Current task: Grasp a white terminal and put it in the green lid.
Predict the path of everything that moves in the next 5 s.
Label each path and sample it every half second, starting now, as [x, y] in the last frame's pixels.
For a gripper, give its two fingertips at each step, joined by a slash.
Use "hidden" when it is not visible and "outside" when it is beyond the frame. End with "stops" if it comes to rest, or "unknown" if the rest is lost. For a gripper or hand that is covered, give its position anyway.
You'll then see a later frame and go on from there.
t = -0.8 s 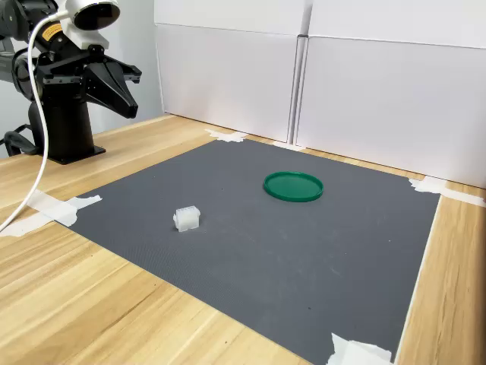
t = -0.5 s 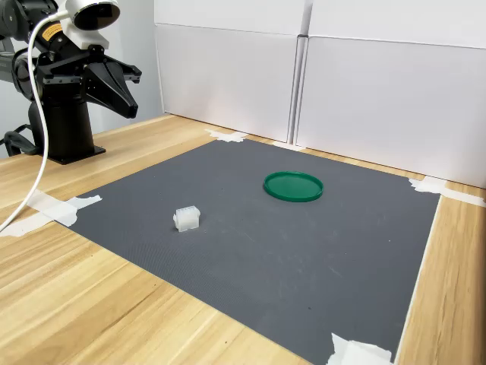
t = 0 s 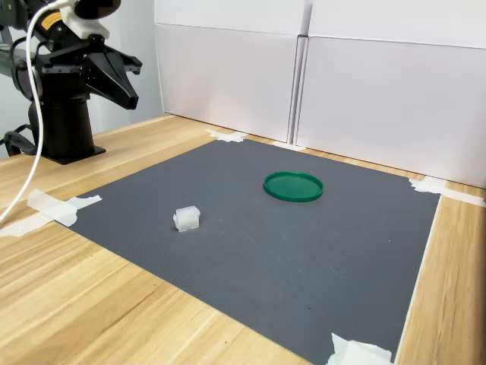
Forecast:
white plastic terminal: [187, 218] [187, 218] [187, 218] [187, 218] [187, 218] [187, 218] [187, 218] [187, 219] [187, 219] [187, 220] [193, 190]
black robot gripper: [131, 104]/[136, 103] [157, 67]/[163, 65] [197, 104]/[201, 102] [191, 115]/[191, 112] [194, 142]/[193, 137] [196, 169]/[195, 162] [199, 195]/[197, 187] [197, 209]/[194, 197] [196, 222]/[191, 207] [194, 236]/[188, 217] [198, 203]/[193, 189]

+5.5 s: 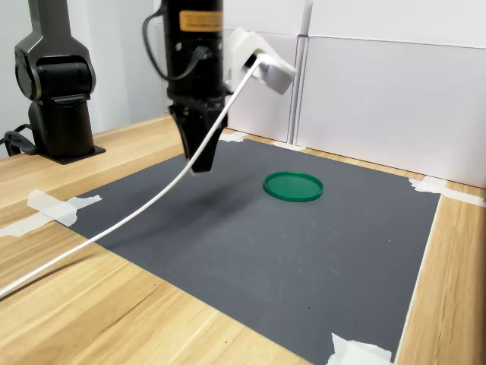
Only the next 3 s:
white plastic terminal: [198, 161] [281, 111] [283, 137] [286, 163] [287, 179] stops
black robot gripper: [201, 170]/[199, 160] [286, 117]/[275, 113] [301, 135]/[284, 129] [317, 153]/[294, 144] [322, 121]/[301, 114] [314, 16]/[305, 14] outside

